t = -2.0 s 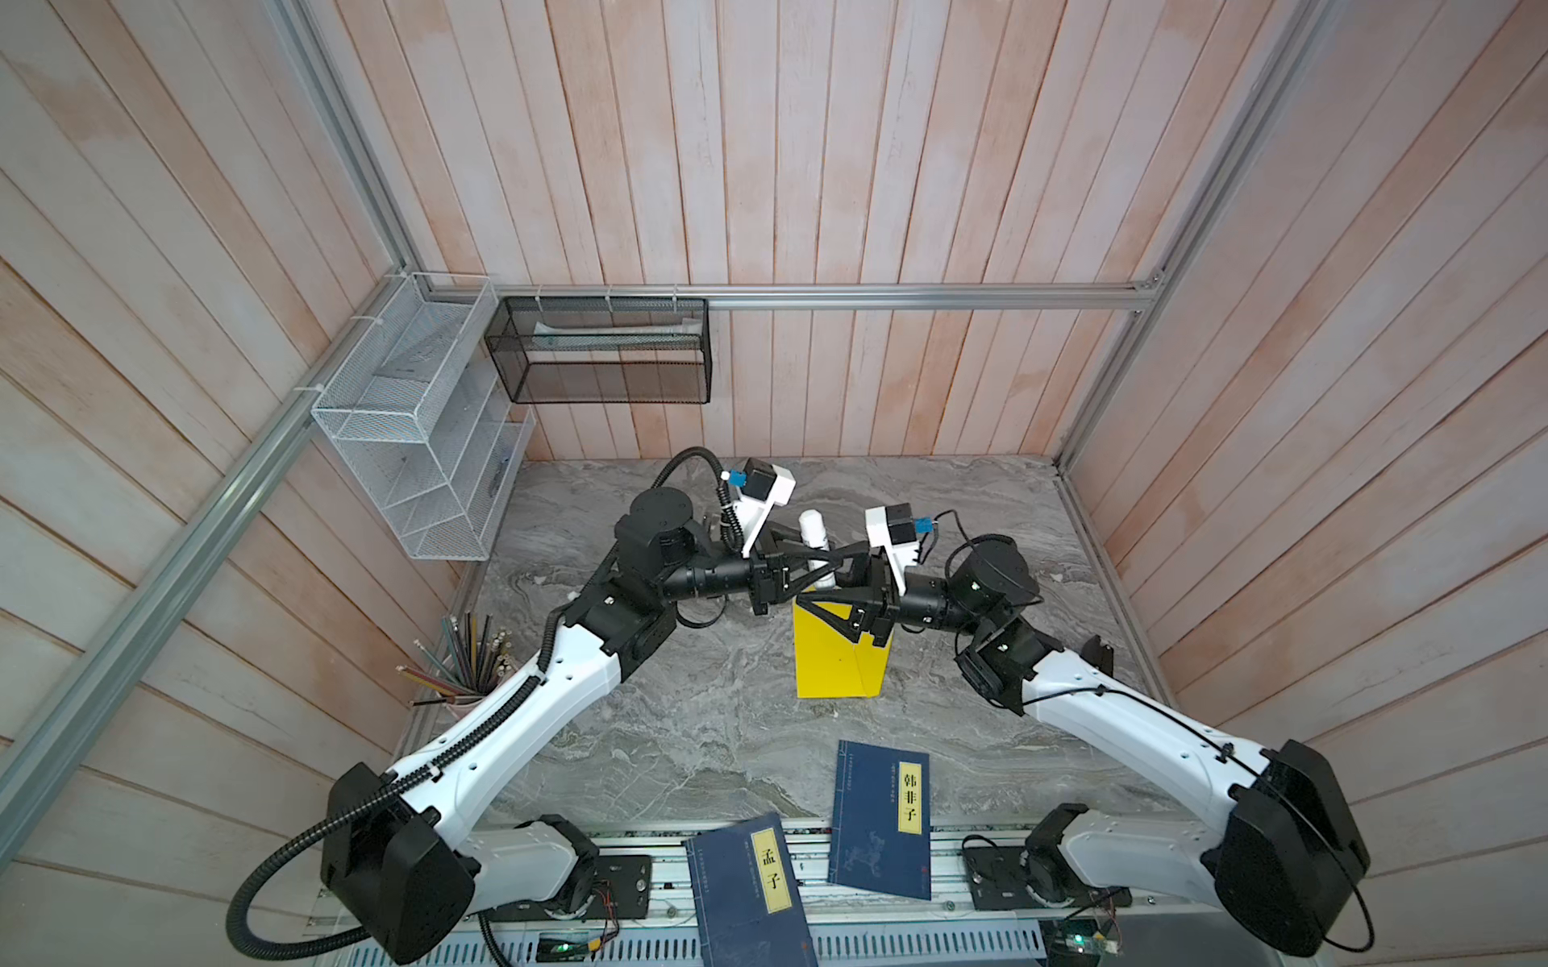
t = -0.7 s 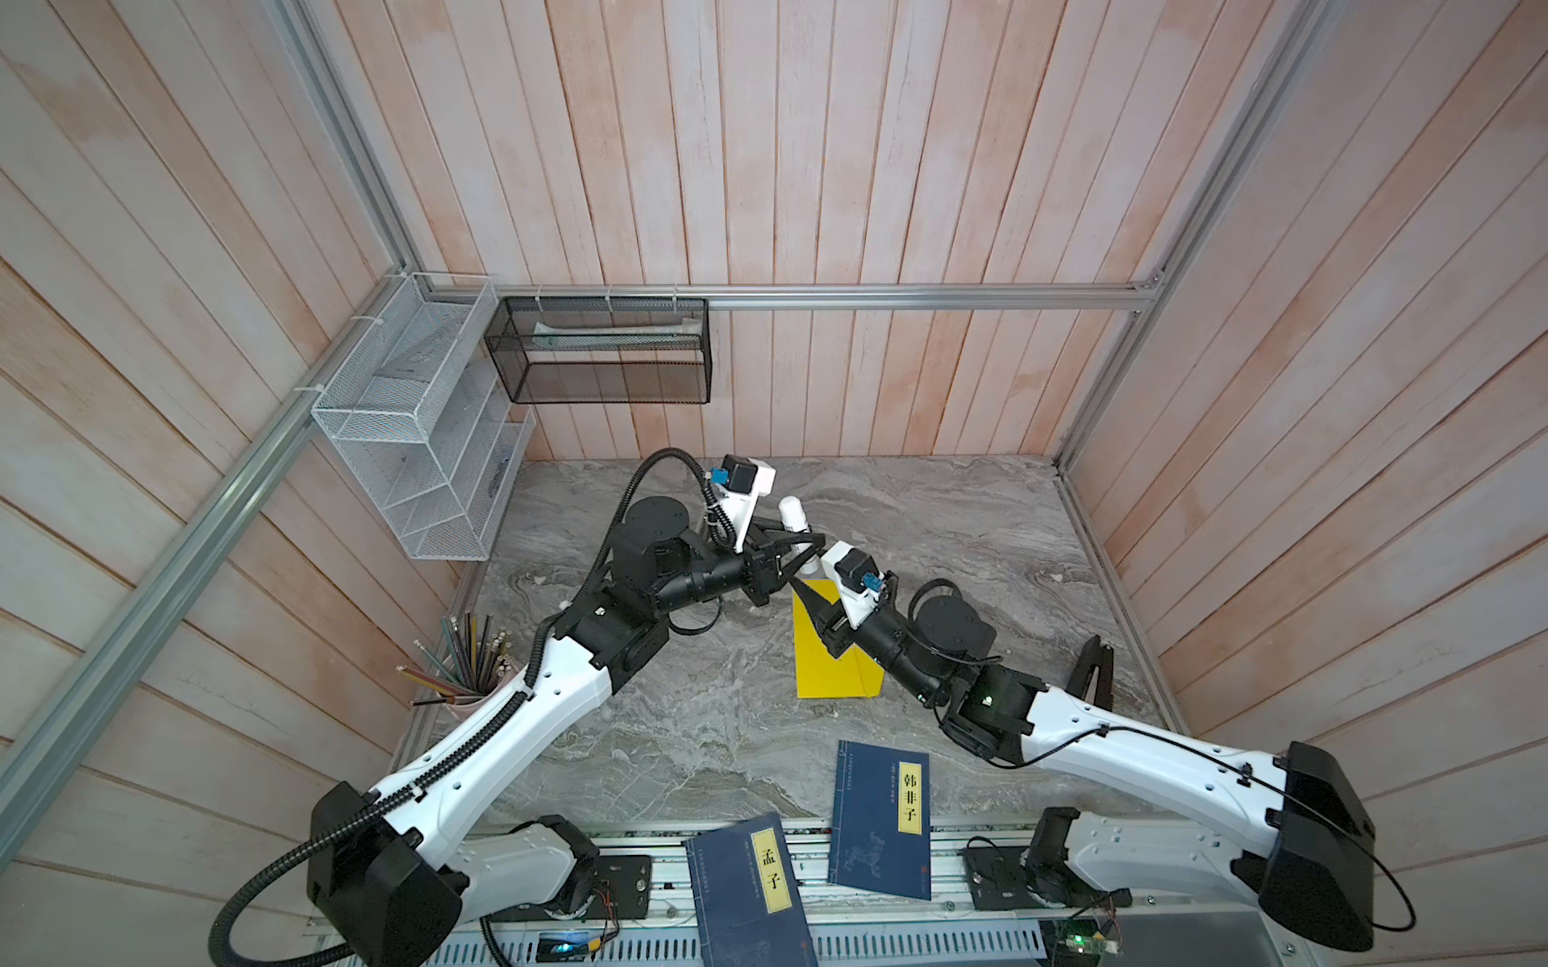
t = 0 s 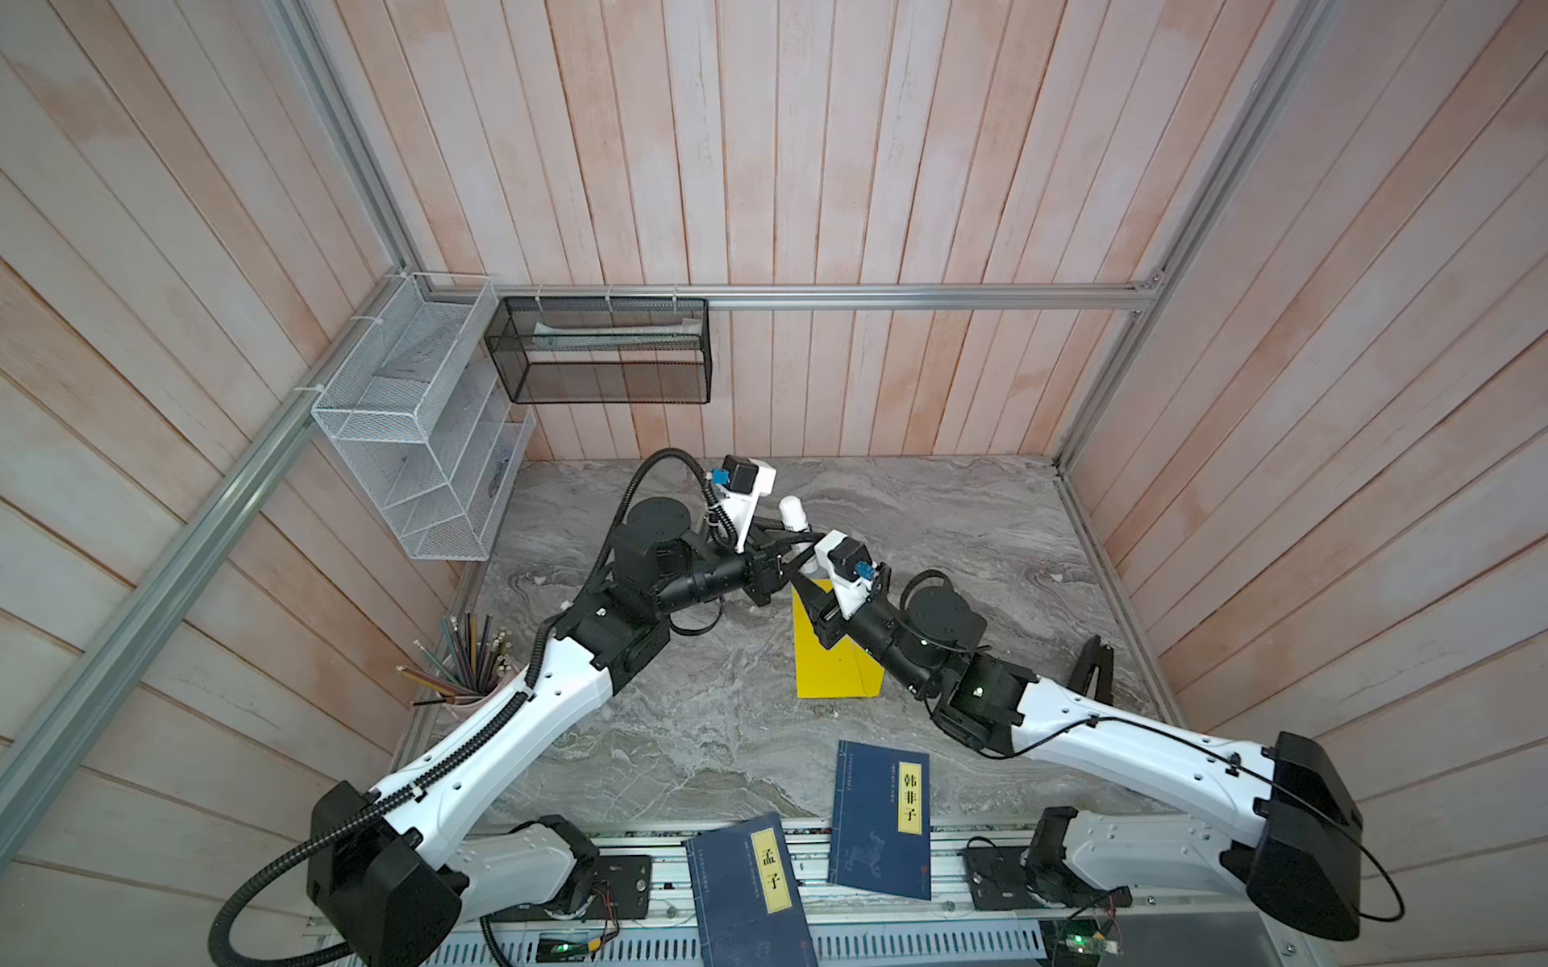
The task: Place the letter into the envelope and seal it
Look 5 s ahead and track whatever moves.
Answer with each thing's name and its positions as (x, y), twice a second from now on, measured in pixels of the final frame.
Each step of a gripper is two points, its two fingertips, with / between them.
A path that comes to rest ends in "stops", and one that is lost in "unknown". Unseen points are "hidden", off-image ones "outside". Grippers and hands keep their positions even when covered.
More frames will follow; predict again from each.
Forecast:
robot's right gripper: (785, 564)/(808, 544) (789, 560)/(801, 549) (796, 577)/(804, 564) (816, 588)/(823, 554) (800, 600)/(832, 565) (802, 581)/(837, 552) (793, 563)/(826, 538) (798, 543)/(819, 528) (800, 538)/(817, 527) (813, 536)/(831, 524) (814, 544)/(831, 532)

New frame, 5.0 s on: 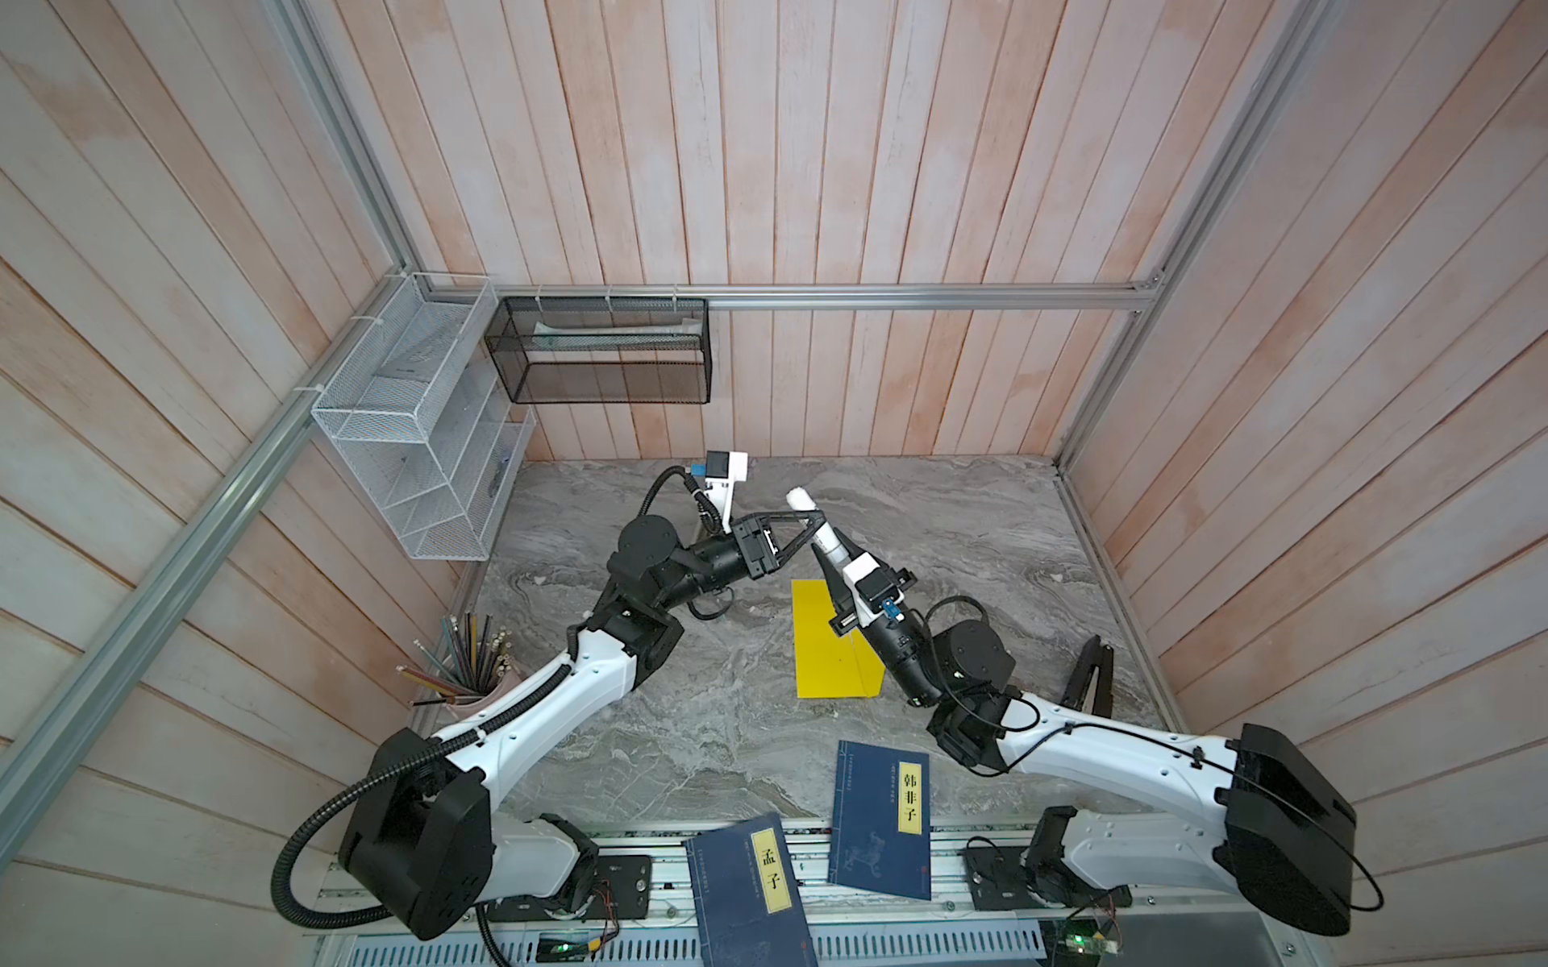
white glue stick: (815, 525) (817, 527) (817, 529) (840, 521) (868, 509) (880, 526) (866, 583) (857, 604) (852, 610) stops
robot's left gripper: (819, 518)/(822, 517) (823, 525)/(825, 523) (823, 526)/(825, 524) (821, 534)/(827, 529) (755, 525)/(777, 526) (788, 608)/(797, 610) (808, 633)/(809, 634) (812, 647)/(814, 647) stops
robot's right gripper: (814, 544)/(831, 532) (799, 555)/(833, 530) (809, 536)/(825, 525) (810, 533)/(825, 522) (867, 482)/(884, 475) (859, 553)/(873, 551) (856, 599)/(870, 599) (849, 605)/(863, 605) (839, 617)/(854, 617) (834, 621)/(848, 621) (837, 630)/(851, 630)

